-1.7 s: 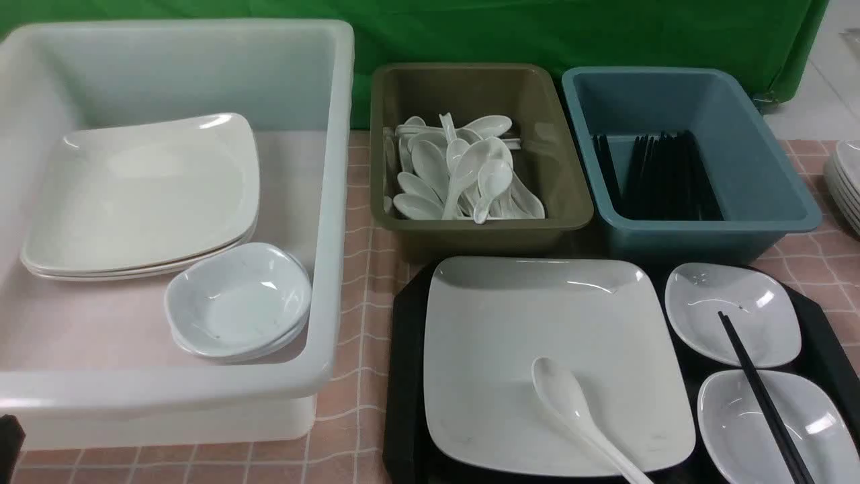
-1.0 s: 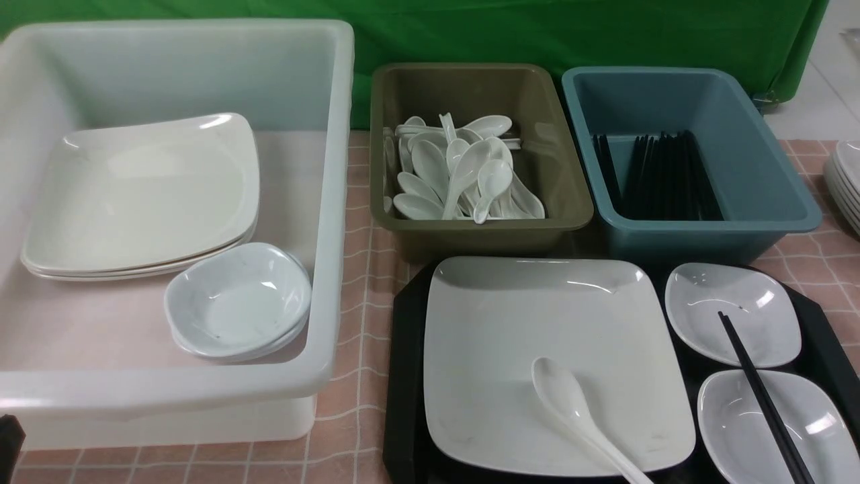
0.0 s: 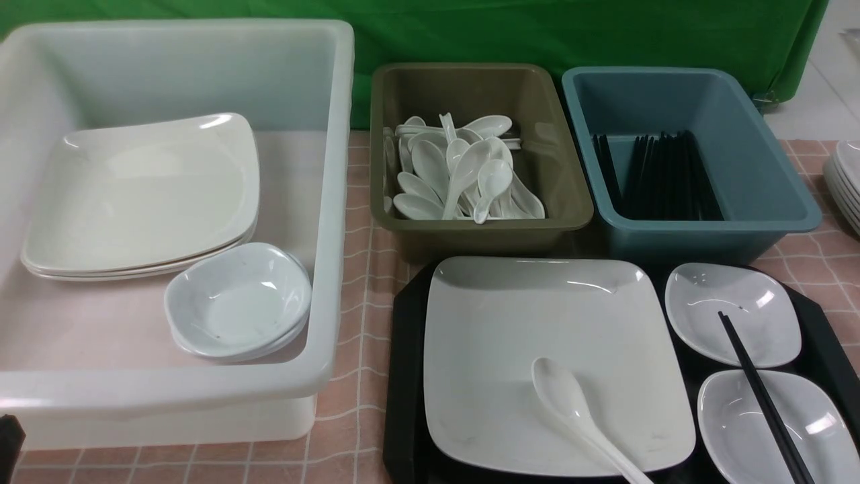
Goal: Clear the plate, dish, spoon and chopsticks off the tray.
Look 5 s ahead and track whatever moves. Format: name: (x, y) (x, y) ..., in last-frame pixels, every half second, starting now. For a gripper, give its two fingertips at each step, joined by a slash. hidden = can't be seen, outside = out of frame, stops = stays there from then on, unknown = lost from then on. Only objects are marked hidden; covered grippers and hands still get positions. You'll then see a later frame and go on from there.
black chopsticks: (767, 401) (767, 401) (767, 401) (766, 399) (765, 397) (764, 396) (728, 324) (683, 235) (651, 166) (665, 176) (665, 176)
robot's right gripper: outside outside outside (828, 474)/outside (764, 475)/(819, 460) (786, 478)/(803, 474) (803, 305)/(822, 302) (684, 50)/(700, 49) (645, 130)/(678, 133) (816, 178)/(820, 178) outside

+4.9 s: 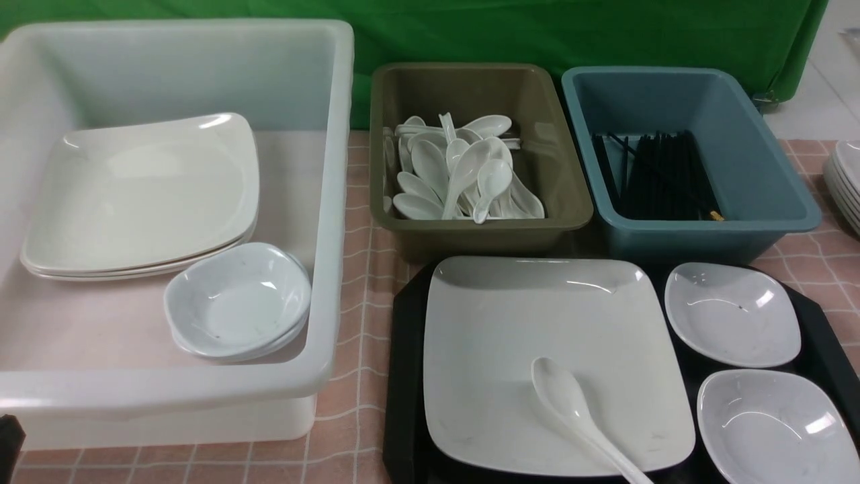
white soup spoon: (582, 415) (582, 415) (582, 415) (582, 415) (582, 415) (583, 419) (589, 424) (595, 424) (601, 421) (570, 404) (556, 399)
robot's left gripper: (6, 428)/(8, 428) outside outside (59, 222)/(62, 220) (459, 380)/(463, 380) (590, 401)/(627, 401) (570, 431)/(617, 423) (576, 425)/(622, 414) (572, 393)/(608, 387) (525, 356)/(555, 357) (536, 363)/(556, 364)

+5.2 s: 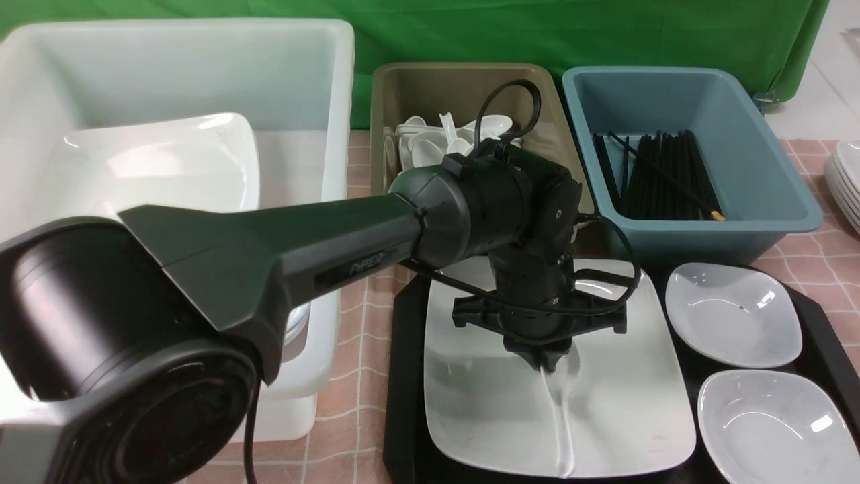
white soup spoon: (560, 398) (525, 238) (488, 129) (456, 130) (444, 164) (440, 166) stops
robot's left gripper: (546, 363)/(550, 363) (528, 263)/(530, 263) (457, 59)/(458, 58) (456, 95)/(460, 93) (415, 93)/(451, 86) outside (296, 300)/(298, 300) (368, 417)/(399, 423) (369, 306)/(397, 318) (374, 260)/(402, 269) (381, 238)/(412, 242)
robot's right gripper: outside outside outside outside outside outside outside outside outside outside/(745, 465) (734, 481)/(747, 467)

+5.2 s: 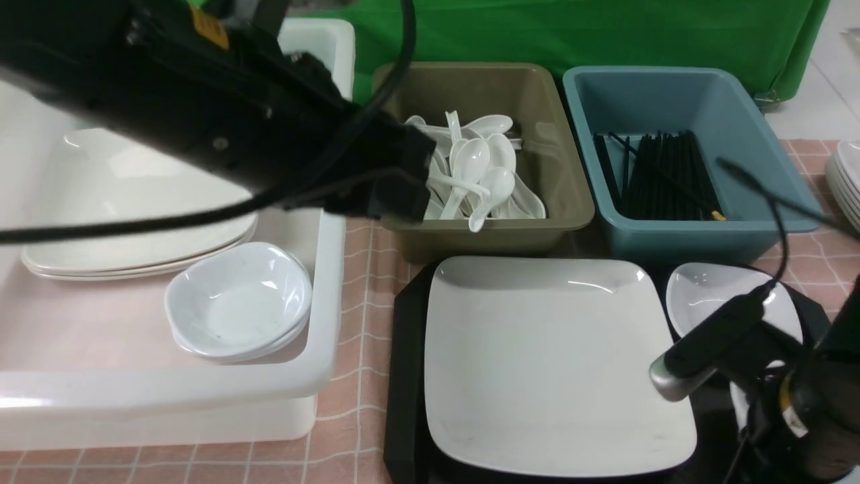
small white dish: (801, 424) (691, 293) (188, 199) (218, 253) (235, 293) stops
small white dish: (734, 315) (734, 315) (734, 315) (734, 315) (734, 315) (734, 315) (734, 315) (736, 315) (581, 270) (388, 215) (262, 211)
robot's left gripper: (384, 200)/(415, 203) outside outside outside outside outside (155, 66)/(158, 65) (163, 67)/(166, 66) (163, 67)/(166, 67) (122, 56)/(126, 56) outside
robot's right gripper: (760, 461)/(767, 454) (714, 321)/(722, 312) (225, 233)/(229, 221) (228, 281)/(228, 271) (234, 302)/(246, 249) (516, 114)/(518, 110) (755, 345)/(786, 322) (706, 384)/(729, 343) (719, 340)/(722, 333) (573, 200)/(578, 192) (210, 263)/(214, 254)

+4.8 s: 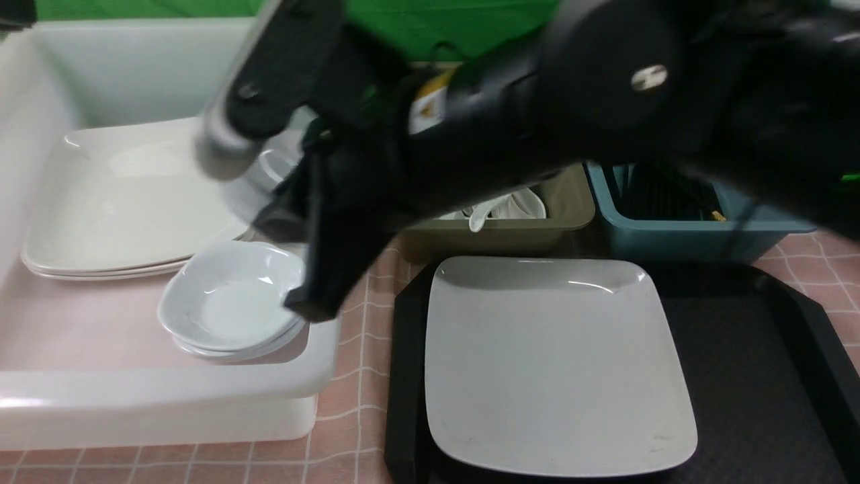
small white dish: (271, 182) (248, 256) (237, 288) stops
large white square plate: (556, 366) (556, 366) (556, 366) (556, 366) (556, 366) (556, 366) (556, 366) (554, 366) (573, 357) (627, 317) (431, 207)
robot's left gripper: (10, 3)/(13, 2) outside outside (108, 40)/(111, 39) (334, 247)/(338, 247) (413, 310)/(436, 312) (412, 309)/(439, 311) (402, 308)/(429, 312) (367, 301)/(393, 308) (345, 248)/(369, 255) outside
robot's right gripper: (265, 224)/(270, 214) (201, 303)/(209, 284) (270, 230)/(290, 190) (779, 190)/(782, 188) outside (718, 438)/(743, 439) (663, 428)/(706, 444) (662, 426)/(681, 434) (687, 390)/(697, 394) (779, 358)/(786, 359) (732, 141)/(737, 144)

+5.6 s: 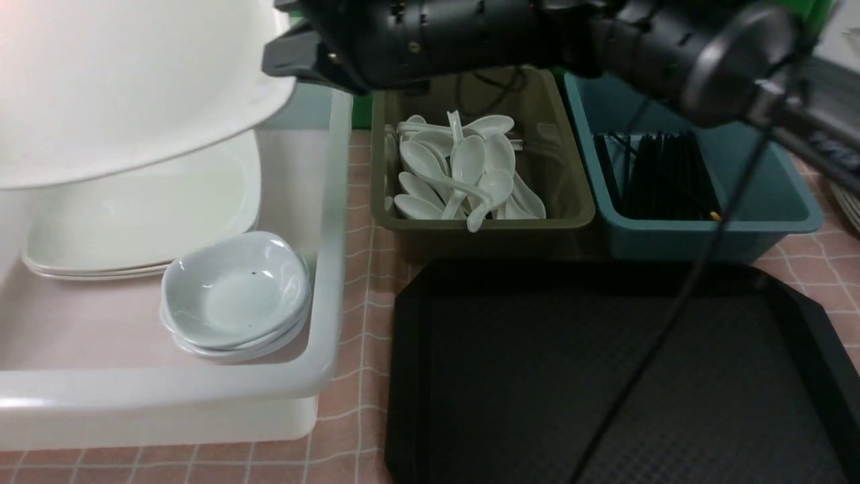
large white square plate: (118, 56) (100, 82) (93, 122) (127, 223) (152, 223) (156, 218) (156, 218) (156, 218) (144, 186) stops
robot's left gripper: outside outside outside outside outside outside/(2, 119) (148, 243)/(148, 243) (143, 312)/(143, 312) (66, 250)/(67, 250) (57, 203)/(57, 203) (151, 204)/(151, 204)
robot's right gripper: (270, 51)/(276, 54) (233, 110)/(240, 114) (207, 121)/(219, 126) (204, 115)/(228, 123) (201, 100)/(228, 102) outside (645, 72)/(649, 70) (701, 180)/(704, 178) (706, 195)/(710, 193) (785, 180)/(789, 177) outside

